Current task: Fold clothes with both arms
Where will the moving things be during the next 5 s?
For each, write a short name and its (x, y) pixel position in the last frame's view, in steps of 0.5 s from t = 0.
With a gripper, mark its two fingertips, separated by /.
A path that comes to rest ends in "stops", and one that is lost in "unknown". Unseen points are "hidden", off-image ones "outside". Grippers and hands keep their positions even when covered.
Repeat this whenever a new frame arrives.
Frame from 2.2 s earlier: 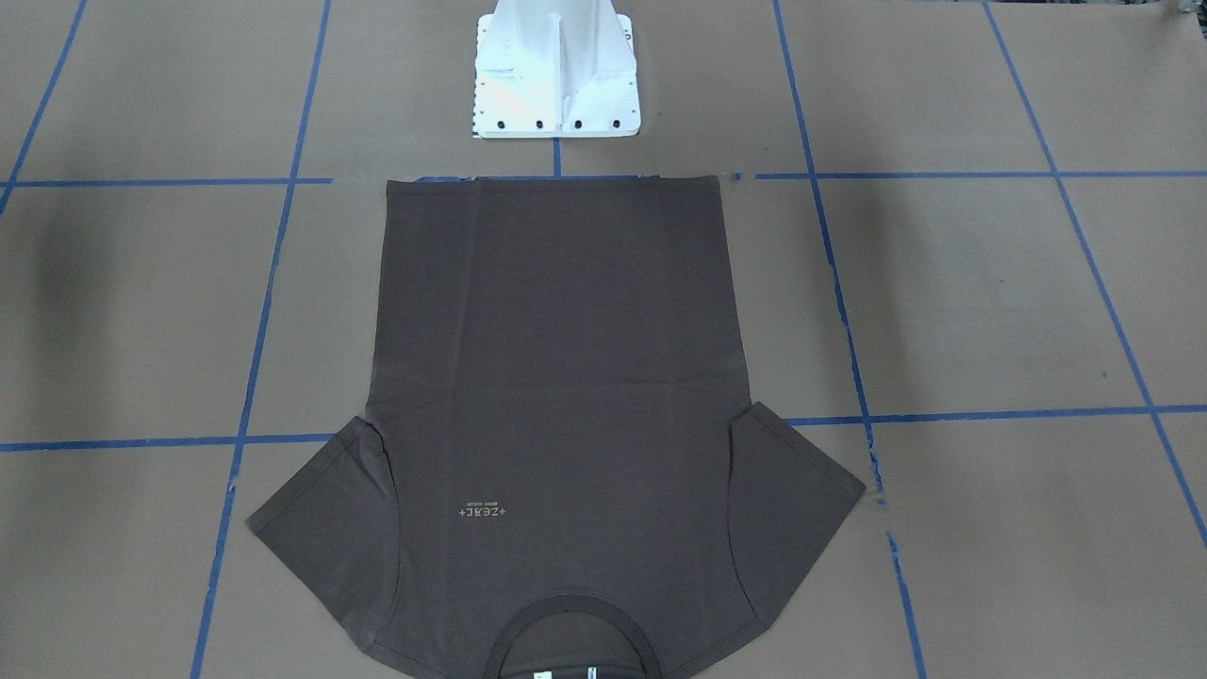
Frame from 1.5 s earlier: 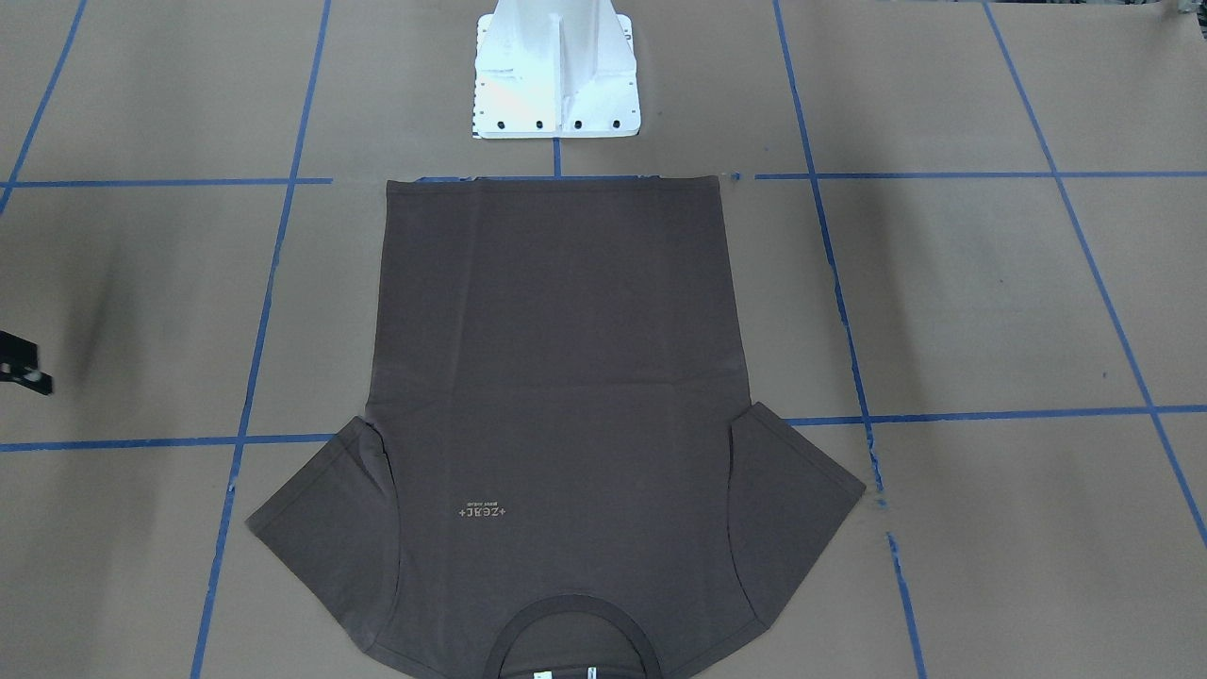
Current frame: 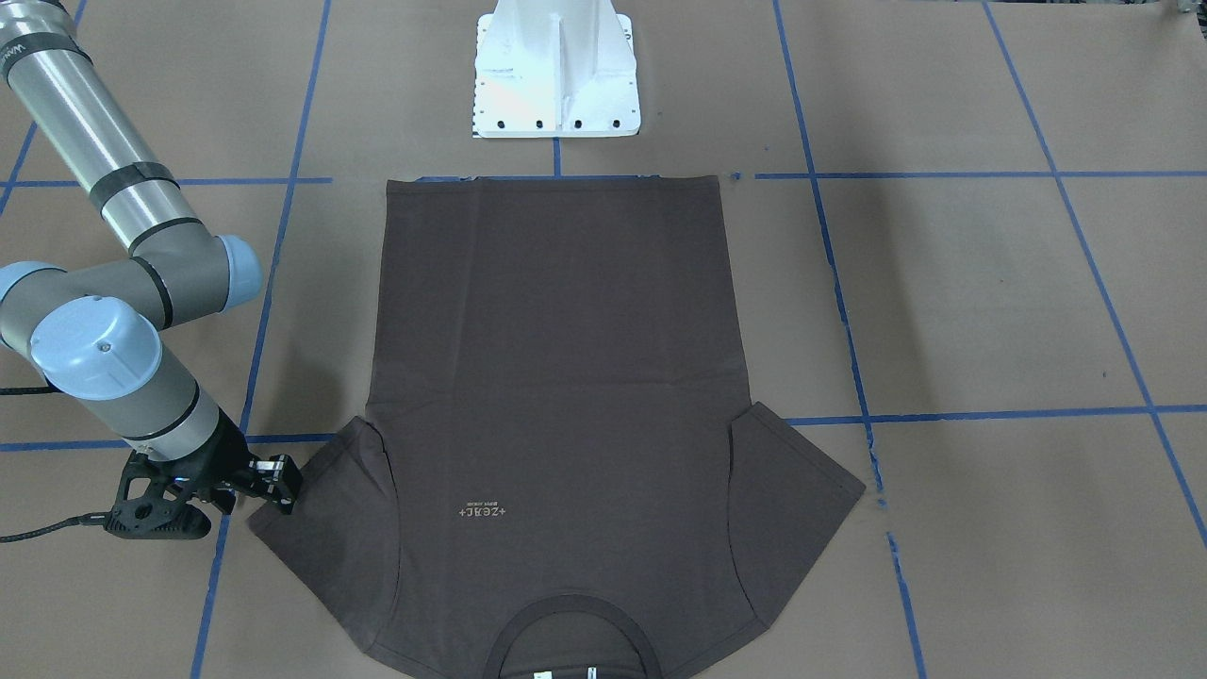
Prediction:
robot's left gripper: outside outside outside outside outside outside outside outside (1148, 316)/(1087, 296) (964, 405)/(902, 400) (895, 455)/(832, 460)
robot's right gripper: (291, 508)/(236, 508) (281, 519)/(233, 519) (280, 529)/(236, 527) (267, 529)/(249, 529) (275, 532)/(273, 531) (399, 530)/(397, 530) (472, 533)/(469, 533) (521, 513)/(467, 507) (502, 451)/(432, 451) (406, 414)/(340, 416) (368, 393)/(304, 395)

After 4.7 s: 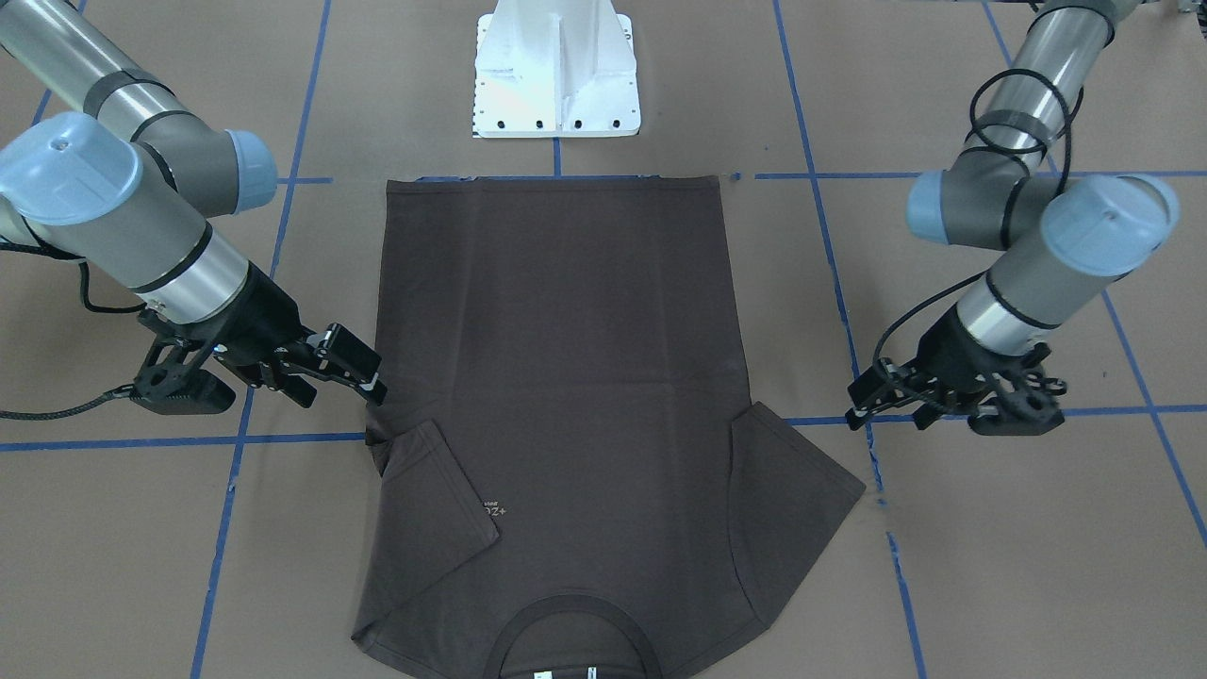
robot's left gripper: (918, 424)/(856, 422) (888, 473)/(828, 480) (881, 479)/(831, 487) (880, 477)/(838, 484) (873, 477)/(836, 483) (852, 483)/(848, 484) (825, 488)/(824, 488) (753, 480)/(752, 480) (703, 482)/(697, 483) (674, 426)/(632, 429) (669, 294)/(614, 285)
robot's right gripper: (384, 402)/(319, 404) (365, 390)/(302, 392) (363, 385)/(300, 388) (361, 384)/(298, 388) (360, 385)/(297, 388) (358, 386)/(295, 389) (356, 387)/(293, 389) (354, 386)/(291, 388) (356, 387)/(293, 388) (398, 362)/(336, 362) (457, 225)/(404, 219)

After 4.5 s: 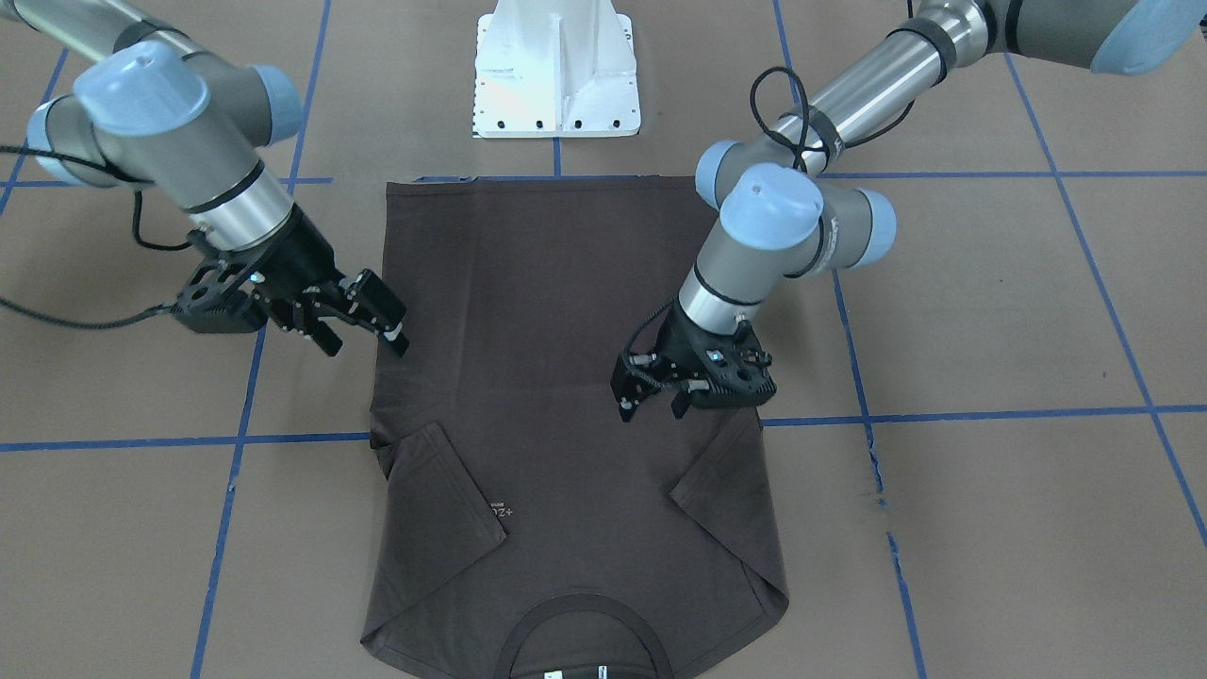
robot's left gripper: (671, 417)/(628, 419) (669, 285)/(616, 276) (679, 254)/(623, 243) (679, 254)/(623, 244) (680, 259)/(624, 249) (682, 263)/(626, 254) (683, 265)/(627, 256) (683, 262)/(627, 253) (687, 231)/(638, 230) (720, 184)/(670, 188) (718, 164)/(672, 175)
robot's right gripper: (402, 354)/(341, 353) (461, 218)/(410, 210) (445, 180)/(403, 169) (431, 178)/(392, 161) (422, 189)/(387, 170) (416, 195)/(385, 178) (411, 198)/(383, 182) (398, 188)/(397, 187) (406, 180)/(405, 180) stops

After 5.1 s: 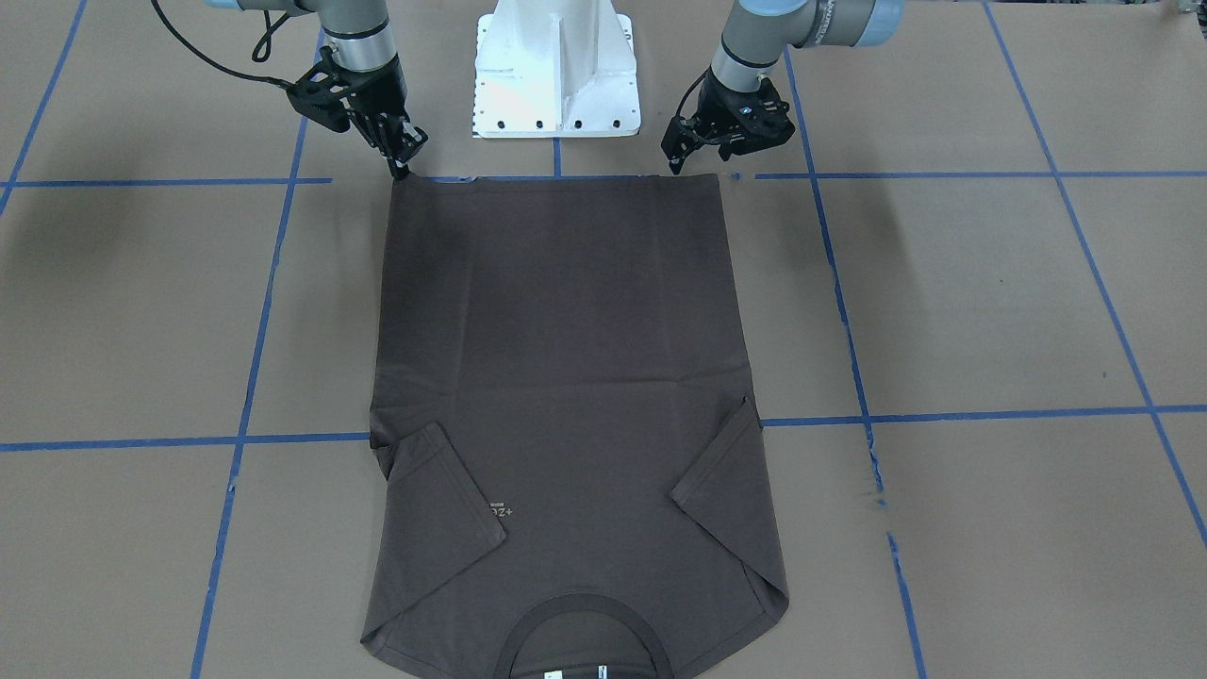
dark brown T-shirt: (568, 438) (568, 438) (568, 438) (568, 438) (568, 438) (562, 427) (555, 414) (549, 406) (551, 423) (554, 460) (554, 482)
robot's left gripper: (719, 163)/(673, 174) (720, 169)/(680, 181) (725, 176)/(687, 187) (724, 179)/(690, 189) (710, 184)/(700, 187) (698, 177)/(697, 177) (682, 146)/(682, 146) (678, 140)/(677, 140) (689, 233)/(688, 233) (738, 366)/(737, 366) (772, 438)/(771, 438)
robot's right gripper: (403, 178)/(402, 178) (403, 178)/(402, 178) (403, 178)/(402, 178) (403, 178)/(403, 178) (403, 178)/(402, 178) (401, 175)/(400, 174) (383, 141)/(382, 140) (385, 142)/(384, 142) (390, 231)/(389, 231) (363, 368)/(362, 368) (337, 445)/(336, 444)

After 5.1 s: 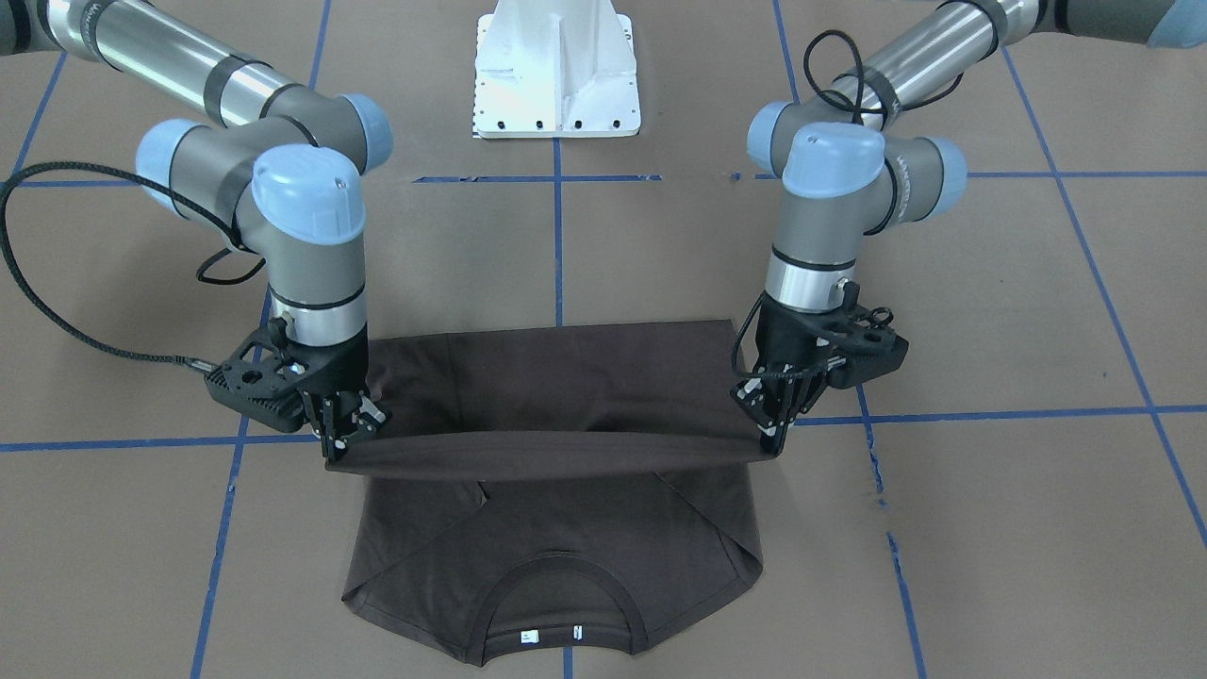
dark brown T-shirt: (554, 485) (554, 491) (554, 493) (554, 495) (554, 496) (554, 496) (554, 496) (554, 496) (554, 496) (545, 482) (526, 452)
robot's left gripper: (772, 449)/(771, 450) (773, 502)/(772, 503) (774, 529)/(773, 529) (775, 539)/(774, 539) (768, 538)/(766, 539) (775, 523)/(747, 530) (780, 504)/(752, 509) stops
robot's right gripper: (337, 456)/(335, 455) (317, 512)/(315, 511) (320, 548)/(319, 548) (332, 560)/(330, 559) (347, 561)/(341, 559) (368, 518)/(341, 508) (352, 384)/(320, 372) (370, 365)/(338, 349) (385, 383)/(355, 365) (380, 387)/(350, 369) (371, 379)/(365, 375)

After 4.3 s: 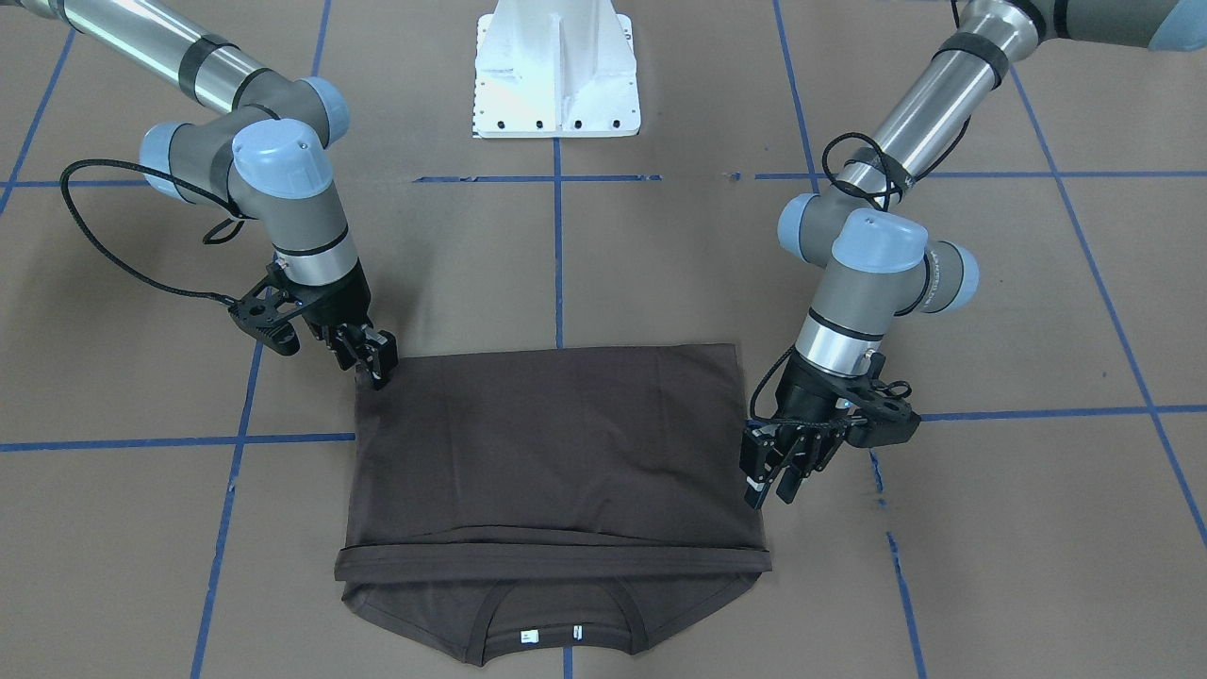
dark brown T-shirt: (554, 496) (535, 466) (516, 436) (496, 397) (473, 335) (450, 273) (445, 258) stops
robot's left gripper: (782, 501)/(753, 506) (778, 499)/(747, 504) (774, 497)/(743, 501) (745, 474)/(712, 475) (702, 416)/(669, 414) (668, 321)/(635, 318) (650, 256)/(616, 260) (653, 257)/(624, 262) (656, 267)/(630, 272) (660, 274)/(637, 279) (656, 279)/(648, 281)
robot's right gripper: (382, 386)/(352, 368) (379, 386)/(354, 371) (371, 362)/(370, 361) (357, 209)/(356, 209) (390, 82)/(389, 82) (403, 99)/(372, 90) (402, 173)/(358, 158) (391, 217)/(349, 198) (388, 224)/(346, 205) stops

